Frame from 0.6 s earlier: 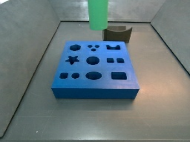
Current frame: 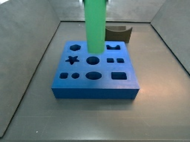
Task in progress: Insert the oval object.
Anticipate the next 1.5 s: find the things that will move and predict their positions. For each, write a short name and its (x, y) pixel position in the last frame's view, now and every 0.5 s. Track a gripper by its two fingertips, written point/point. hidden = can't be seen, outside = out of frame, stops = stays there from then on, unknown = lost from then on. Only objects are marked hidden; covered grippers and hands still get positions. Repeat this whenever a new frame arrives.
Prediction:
green oval peg: (95, 21) (94, 45) (94, 55) (95, 61)
robot gripper: (83, 6)/(107, 6) (82, 35)/(105, 35) (84, 46)/(106, 48) (86, 52)/(106, 54)

